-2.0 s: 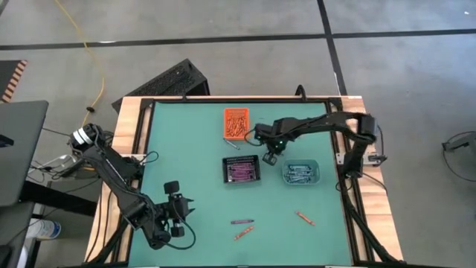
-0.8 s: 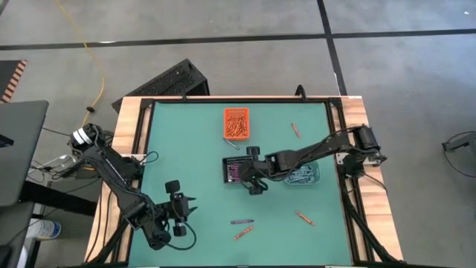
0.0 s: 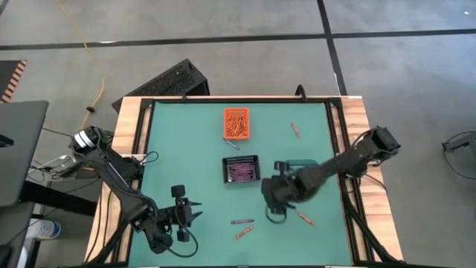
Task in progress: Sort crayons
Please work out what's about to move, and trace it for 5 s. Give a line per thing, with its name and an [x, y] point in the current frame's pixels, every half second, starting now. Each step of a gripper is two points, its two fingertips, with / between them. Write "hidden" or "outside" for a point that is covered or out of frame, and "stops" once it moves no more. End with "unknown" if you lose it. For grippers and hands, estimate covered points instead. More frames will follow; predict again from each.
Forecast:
orange crayon: [306, 218] hidden hidden hidden [306, 218] [298, 218] [262, 216] [247, 225] [242, 213] [241, 213] [238, 199]
robot's left gripper: [202, 205]/[203, 212] [218, 220]/[217, 227] [222, 220]/[221, 227] [221, 222]/[220, 228] [222, 221]/[221, 228] [229, 231]/[227, 238] [235, 221]/[232, 229] [235, 218]/[233, 226] [238, 213]/[236, 220] [238, 214]/[237, 215] [238, 209]/[238, 210]
robot's right gripper: [268, 189]/[269, 184] [285, 218]/[286, 213] [302, 222]/[306, 212] [305, 224]/[310, 215] [306, 219]/[309, 214] [299, 214]/[300, 214] [257, 217]/[257, 217] [243, 223]/[243, 223] [237, 211]/[237, 211] [237, 211]/[237, 211] [246, 209]/[244, 203]

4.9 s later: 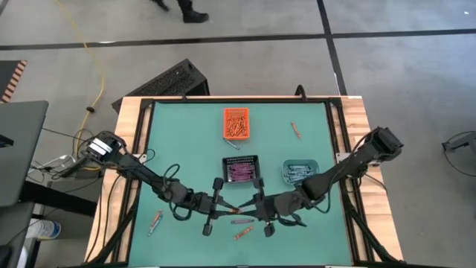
orange crayon: [239, 211] [234, 151] [235, 135] [236, 125] stops
robot's left gripper: [238, 212]/[238, 213] [235, 154]/[236, 154] [236, 117]/[237, 117] [232, 114]/[236, 115] [224, 115]/[229, 121] [220, 182]/[219, 190] [177, 216]/[178, 224] [155, 210]/[159, 215] [157, 208]/[160, 211] [183, 191]/[183, 192] [233, 136]/[233, 136]
robot's right gripper: [239, 212]/[238, 207] [261, 206]/[261, 199] [262, 209]/[263, 202] [263, 209]/[264, 203] [261, 206]/[262, 200] [260, 206]/[261, 199] [258, 205]/[260, 198] stops

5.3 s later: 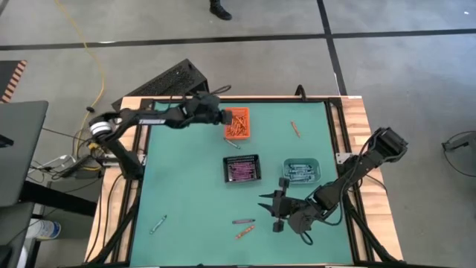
robot's left gripper: [232, 116]/[232, 116] [235, 116]/[237, 116] [230, 111]/[233, 113] [205, 143]/[208, 149] [197, 179]/[198, 186] [196, 188]/[197, 195] stops
robot's right gripper: [259, 203]/[260, 197] [260, 203]/[261, 196] [260, 203]/[261, 196] [259, 201]/[260, 195] [250, 208]/[250, 201] [246, 233]/[243, 227] [246, 236]/[244, 230] [248, 232]/[246, 228] [243, 227]/[242, 220] [242, 223]/[240, 212] [240, 222]/[239, 214]

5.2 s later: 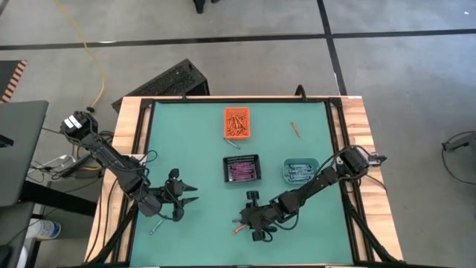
purple crayon: [243, 221] [242, 212] [240, 199] [238, 188] [240, 180] [242, 174] stops
robot's left gripper: [198, 190]/[199, 198] [198, 191]/[199, 198] [198, 191]/[199, 198] [198, 191]/[199, 198] [198, 191]/[198, 198] [198, 192]/[198, 199] [197, 199]/[196, 206] [178, 221]/[178, 228] [170, 229]/[171, 237] [167, 224]/[169, 232] [160, 217]/[163, 223]
robot's right gripper: [242, 222]/[241, 214] [244, 217]/[244, 215] [240, 215]/[240, 215] [237, 184]/[237, 184] [235, 173]/[235, 171] [240, 175]/[239, 170] [249, 213]/[249, 207] [253, 234]/[252, 228] stops

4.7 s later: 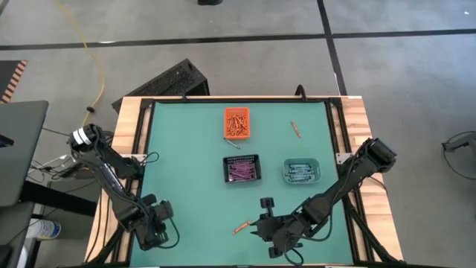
teal crayon: hidden hidden hidden hidden hidden hidden [270, 166] [284, 168] [297, 171] [302, 172] [302, 172]
robot's left gripper: [163, 219]/[165, 226] [162, 219]/[164, 225] [162, 219]/[162, 222] [190, 216]/[190, 217] [214, 198]/[214, 199] [240, 165]/[240, 166] [281, 165]/[281, 166] [304, 170]/[304, 171] [301, 170]/[301, 172] [291, 162]/[290, 167] [229, 138]/[229, 143]
robot's right gripper: [252, 232]/[251, 226] [252, 231]/[251, 225] [251, 231]/[250, 225] [251, 231]/[250, 225] [252, 230]/[252, 224] [265, 211]/[264, 205] [289, 187]/[290, 181] [295, 190]/[297, 185] [292, 183]/[294, 177] [291, 174]/[294, 169] [284, 164]/[287, 160]

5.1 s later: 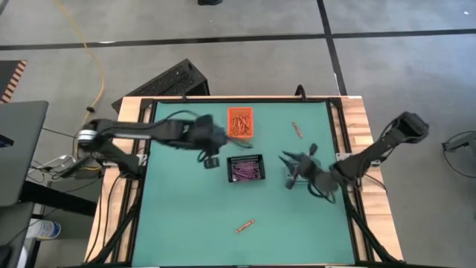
orange crayon: [297, 130] hidden hidden hidden hidden hidden hidden hidden hidden hidden [242, 125]
robot's left gripper: [222, 138]/[222, 144] [214, 161]/[215, 166] [214, 160]/[215, 166] [214, 160]/[215, 166] [212, 163]/[213, 168] [210, 170]/[210, 175] [206, 185]/[206, 191] [201, 192]/[201, 198] [201, 190]/[201, 196] [201, 190]/[200, 196] [200, 184]/[201, 190]
robot's right gripper: [280, 158]/[283, 153] [293, 128]/[296, 125] [295, 131]/[298, 128] [295, 129]/[298, 127] [293, 125]/[293, 125] [266, 120]/[266, 120] [239, 119]/[239, 119] [235, 120]/[237, 119] [232, 119]/[237, 118] [226, 128]/[230, 123] [246, 204]/[245, 194]

